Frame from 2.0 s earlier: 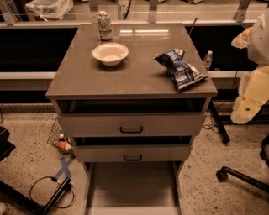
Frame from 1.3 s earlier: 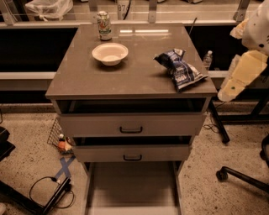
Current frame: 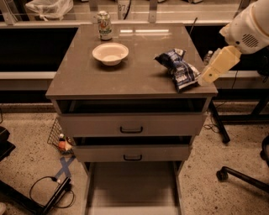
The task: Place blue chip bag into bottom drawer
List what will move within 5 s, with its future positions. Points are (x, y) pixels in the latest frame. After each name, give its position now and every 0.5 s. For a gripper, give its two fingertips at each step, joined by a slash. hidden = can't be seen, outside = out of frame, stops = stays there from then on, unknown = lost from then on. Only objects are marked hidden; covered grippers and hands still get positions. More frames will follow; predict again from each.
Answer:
blue chip bag: (180, 68) (180, 68) (180, 68) (182, 68) (178, 63) (176, 63) (181, 58) (194, 60) (214, 81) (234, 103) (242, 109)
robot gripper: (203, 83)/(199, 76) (191, 78)/(190, 71) (183, 77)/(185, 67) (177, 75)/(182, 62) (173, 70)/(178, 58) (173, 69)/(177, 59) (178, 63)/(181, 54) (190, 64)/(193, 54) (209, 85)/(213, 77) (229, 106)/(234, 99) (237, 113)/(243, 106)

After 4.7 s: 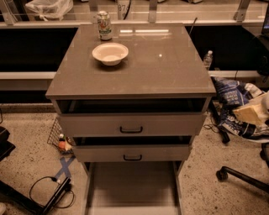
blue chip bag: (241, 110) (239, 111) (225, 131) (211, 154) (200, 171) (197, 176) (191, 179) (180, 184) (169, 191) (159, 191) (155, 192)
robot gripper: (235, 113)/(241, 106) (233, 114)/(239, 108) (220, 134)/(226, 128) (208, 158)/(213, 153) (199, 175)/(203, 170) (196, 179)/(199, 176) (190, 182)/(194, 179) (178, 186)/(181, 182) (168, 191)/(171, 188) (158, 190)/(161, 187) (154, 191)/(157, 188)

